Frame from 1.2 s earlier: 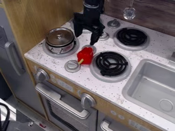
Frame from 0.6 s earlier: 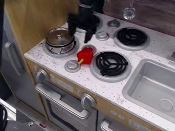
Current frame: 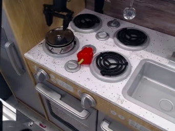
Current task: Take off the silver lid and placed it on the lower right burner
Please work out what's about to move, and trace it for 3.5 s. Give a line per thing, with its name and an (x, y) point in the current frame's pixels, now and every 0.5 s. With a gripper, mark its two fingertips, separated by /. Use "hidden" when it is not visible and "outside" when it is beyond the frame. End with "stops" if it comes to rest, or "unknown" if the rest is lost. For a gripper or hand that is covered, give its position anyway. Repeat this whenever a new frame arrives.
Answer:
silver pot lid: (60, 37) (61, 36) (68, 33) (76, 29) (88, 39) (107, 64) (111, 63) (113, 62)
black robot gripper: (49, 26)/(65, 30) (48, 33)/(63, 36) (59, 31)/(69, 34) (69, 30)/(76, 32) (84, 41)/(88, 43) (101, 66)/(106, 68) (106, 65)/(111, 66) (109, 62)/(113, 64)

